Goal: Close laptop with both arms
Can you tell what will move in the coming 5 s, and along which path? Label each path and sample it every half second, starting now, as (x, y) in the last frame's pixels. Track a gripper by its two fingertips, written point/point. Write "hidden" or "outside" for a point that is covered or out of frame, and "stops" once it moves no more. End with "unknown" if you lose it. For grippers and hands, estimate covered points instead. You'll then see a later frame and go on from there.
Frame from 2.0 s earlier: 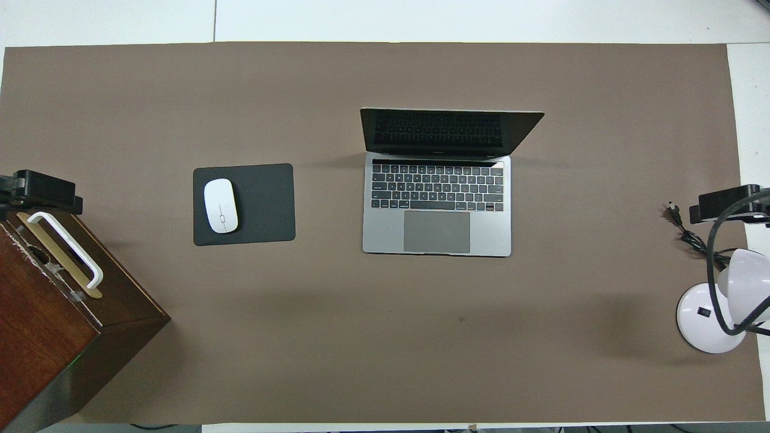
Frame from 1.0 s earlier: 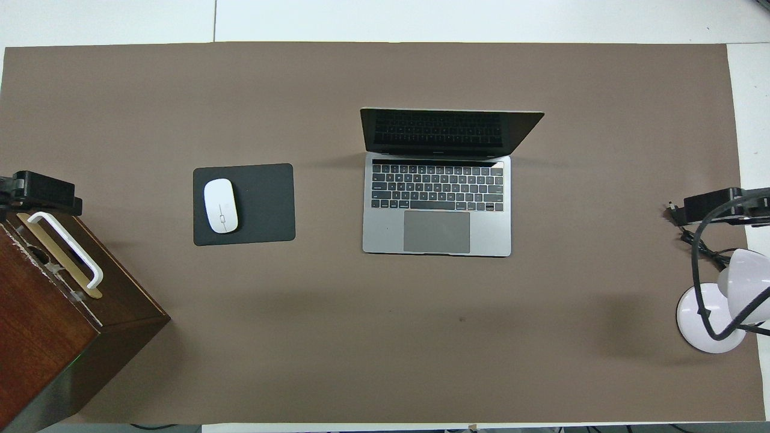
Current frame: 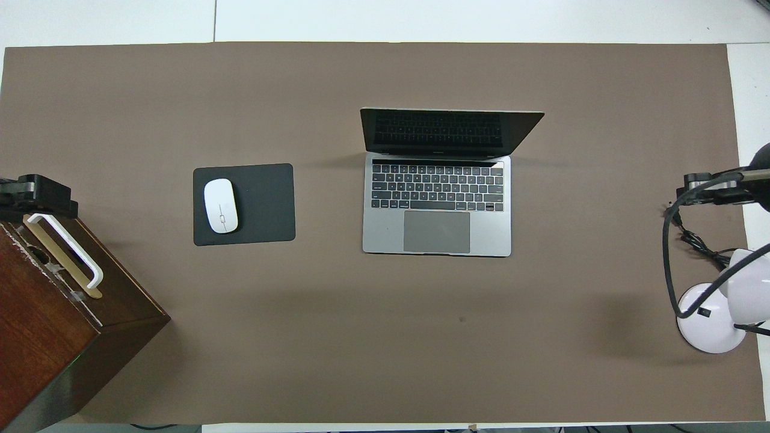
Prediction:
robot's left gripper: (70, 209)/(15, 214) (42, 213)/(42, 213) (43, 188)/(42, 188) (79, 171)/(79, 171) (185, 191)/(184, 191) (274, 222)/(274, 222) (332, 222)/(332, 221) (346, 214)/(345, 214) (357, 213)/(357, 213) (374, 225)/(374, 225) (375, 227)/(375, 226)
robot's right gripper: (684, 197)/(683, 197) (671, 156)/(671, 156) (636, 111)/(635, 111) (596, 82)/(596, 82) (556, 68)/(556, 68) (524, 76)/(523, 76) (510, 75)/(510, 75) (501, 86)/(500, 86) stops

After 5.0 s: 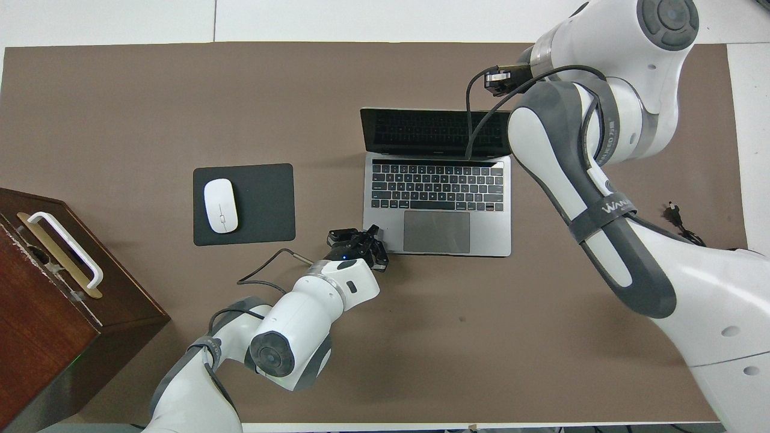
silver laptop: (442, 180) (442, 180) (442, 180) (442, 183) (441, 193) (439, 202) stops
robot's right gripper: (497, 90)/(497, 90) (497, 90)/(497, 90) (490, 93)/(490, 93) (490, 109)/(489, 109) (492, 133)/(491, 133) (481, 154)/(480, 154) (483, 176)/(483, 176) (485, 188)/(485, 188) (481, 195)/(481, 195) (478, 202)/(477, 202) (474, 213)/(473, 213)

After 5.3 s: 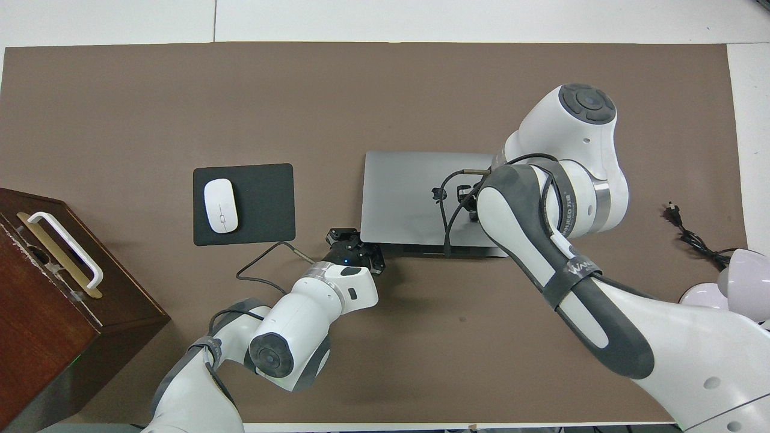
robot's left gripper: (373, 228)/(373, 228) (373, 228)/(373, 228) (373, 228)/(373, 228) (373, 228)/(373, 228) (371, 228)/(371, 227) (358, 231)/(358, 230) (335, 249)/(335, 248) (295, 272)/(295, 271) (234, 274)/(224, 271) (167, 256)/(112, 253) (88, 235)/(27, 242)
robot's right gripper: (474, 213)/(473, 213) (471, 217)/(470, 217) (470, 214)/(470, 214) (476, 196)/(475, 196) (494, 166)/(493, 166) (515, 162)/(514, 162) (579, 165)/(543, 163) (625, 173)/(563, 169) (660, 190)/(596, 188) (665, 194)/(601, 191) (685, 191)/(622, 188)

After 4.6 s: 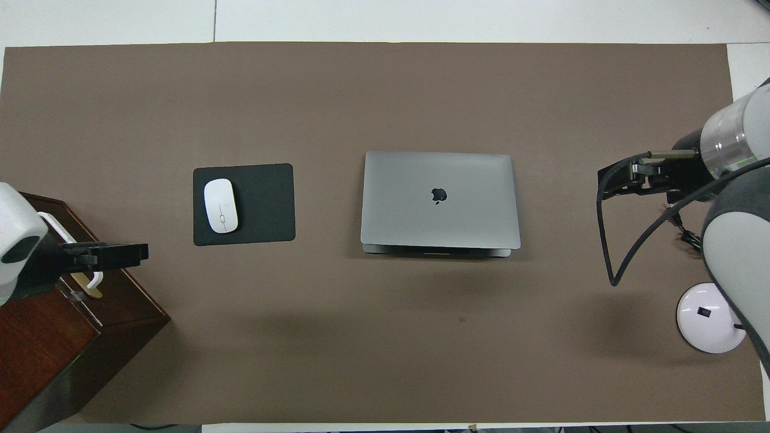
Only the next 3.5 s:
robot's left gripper: (142, 249)/(86, 251) (75, 232)/(12, 240) (41, 212)/outside (47, 216)/outside (55, 197)/outside (59, 197)/outside (56, 205)/outside (59, 206)/outside
robot's right gripper: (666, 195)/(603, 192) (691, 188)/(628, 187) (696, 182)/(632, 181) (708, 179)/(643, 177) (714, 177)/(649, 174) stops

